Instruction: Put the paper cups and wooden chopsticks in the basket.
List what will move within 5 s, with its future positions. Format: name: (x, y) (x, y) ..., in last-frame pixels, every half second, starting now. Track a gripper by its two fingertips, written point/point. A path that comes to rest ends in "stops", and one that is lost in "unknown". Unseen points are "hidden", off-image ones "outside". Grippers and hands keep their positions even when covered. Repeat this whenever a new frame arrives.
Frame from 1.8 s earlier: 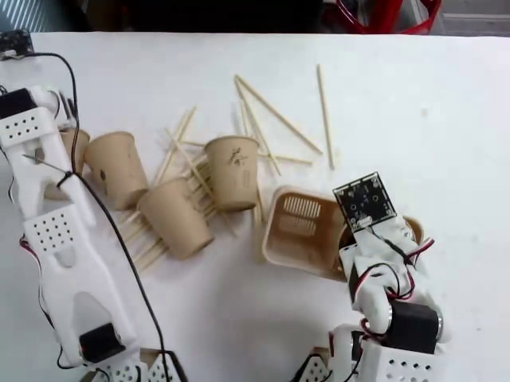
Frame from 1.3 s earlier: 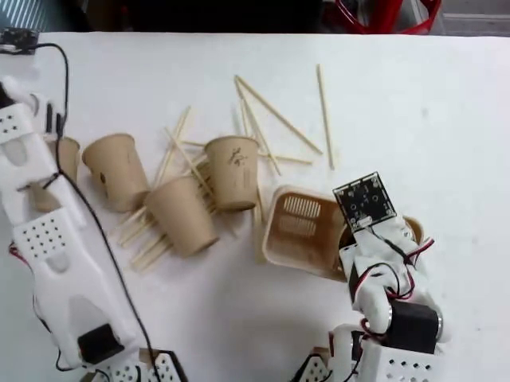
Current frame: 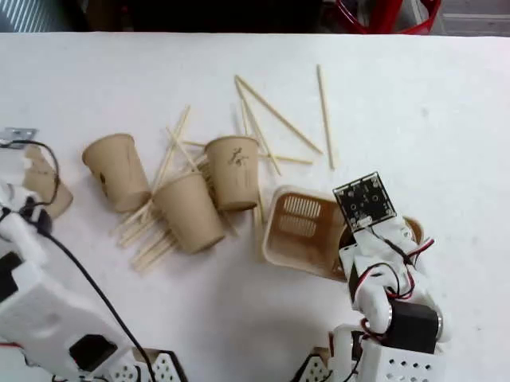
brown paper cup: (40, 183) (30, 189) (30, 189) (18, 199) (39, 191) (60, 184) (73, 180) (101, 179) (174, 158) (257, 131) (307, 131)
brown paper cup: (375, 245) (375, 245) (375, 245) (375, 245) (381, 240) (388, 234) (393, 200) (394, 173) (393, 168) stops
beige plastic basket: (341, 238) (341, 238) (341, 238) (341, 238) (348, 234) (355, 229) (359, 202) (358, 182) (358, 179) stops
left gripper: (20, 223)/(44, 231) outside (11, 170)/(41, 164) (22, 193)/(43, 196) (47, 178)/(66, 181) (71, 164)/(88, 166) (86, 155)/(102, 158) (112, 155)/(126, 157) (192, 143)/(208, 146) (284, 127)/(303, 133) (339, 123)/(353, 131)
right gripper: (384, 227)/(406, 224) (384, 227)/(406, 224) (384, 227)/(406, 224) (384, 227)/(406, 224) (388, 221)/(412, 218) (392, 215)/(417, 212) (393, 188)/(425, 185) (391, 169)/(446, 164) (422, 229)/(469, 230) (462, 306)/(492, 315) (475, 310)/(502, 320)

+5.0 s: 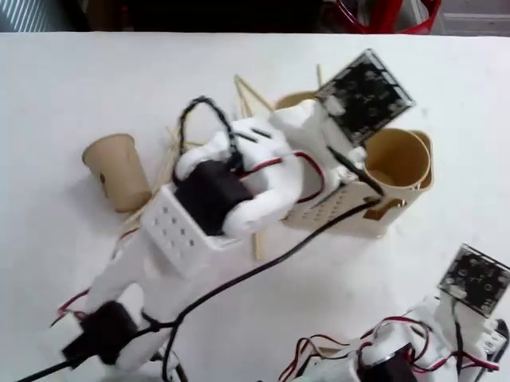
brown paper cup: (307, 131) (422, 129) hidden (396, 160) stops
left gripper: (339, 123)/(353, 131) (430, 134)/(440, 143) (415, 140)/(430, 154) (374, 85)/(400, 77) (266, 56)/(295, 41) (124, 76)/(148, 77) (72, 93)/(93, 98) (80, 107)/(100, 110) (89, 143)/(108, 146) (100, 150)/(118, 151) (57, 102)/(73, 100)
right gripper: (475, 310)/(502, 320) (492, 320)/(508, 334) (492, 320)/(508, 334) (492, 320)/(508, 334) (481, 313)/(497, 325) (463, 301)/(478, 310) (452, 297)/(466, 304) (446, 298)/(458, 305) stops

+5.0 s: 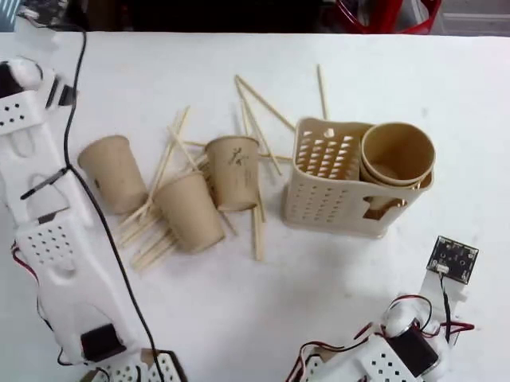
brown paper cup: (112, 174) (115, 173) (122, 185) (124, 198) (122, 201) (122, 201) (122, 201) (123, 200) (124, 195) (124, 186) (124, 176)
brown paper cup: (189, 213) (189, 213) (198, 217) (205, 220) stops
left gripper: (57, 102)/(73, 100) (62, 121)/(79, 119) (82, 157)/(99, 156) (87, 170)/(100, 169) (46, 167)/(60, 165) (42, 166)/(68, 164) (66, 176)/(92, 174) (83, 194)/(103, 196) (92, 199)/(111, 207) (87, 183)/(105, 186) (82, 166)/(98, 165)

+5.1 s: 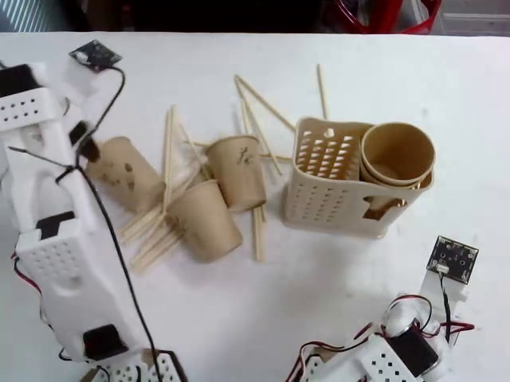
left gripper: (81, 163)/(97, 161) (98, 167)/(121, 170) (104, 167)/(131, 172) (108, 170)/(134, 177) (108, 169)/(121, 174) (86, 152)/(99, 155) (59, 131)/(75, 131) (131, 185)/(162, 189) (167, 219)/(182, 224) (185, 210)/(206, 220) (193, 205)/(205, 214)

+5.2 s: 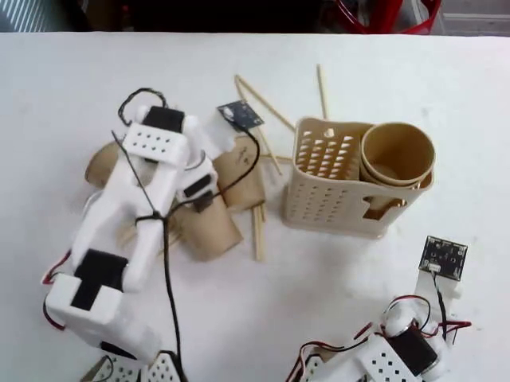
brown paper cup: (125, 176) (124, 170) hidden (131, 162) (131, 162) (131, 162) (131, 162) (131, 162) (131, 162) (128, 157) (125, 152)
brown paper cup: (206, 219) (192, 199) (177, 143) (315, 116) (377, 117) (388, 140) (395, 156) stops
left gripper: (194, 204)/(202, 211) (187, 174)/(199, 177) (169, 139)/(183, 151) (317, 124)/(328, 135) (382, 126)/(393, 138) (388, 135)/(402, 153) (343, 130)/(361, 150) (223, 107)/(242, 120) (104, 84)/(124, 89) (84, 118)/(103, 121) (65, 152)/(83, 153)

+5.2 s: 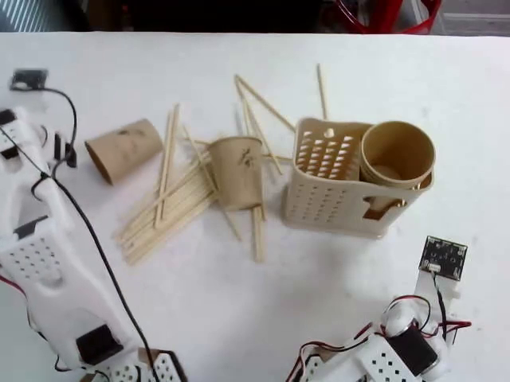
brown paper cup: (124, 150) (121, 146) (121, 146) (126, 137) (130, 128) (135, 119) (154, 73) (262, 87) (365, 117) (377, 144) (379, 146)
left gripper: (57, 166)/(75, 166) (57, 150)/(76, 150) (94, 191)/(113, 199) (109, 173)/(125, 181) (124, 156)/(138, 163) (139, 138)/(150, 146) (157, 121)/(175, 120) (260, 119)/(276, 125) (361, 126)/(373, 140) (375, 152)/(386, 166) (375, 153)/(389, 171)

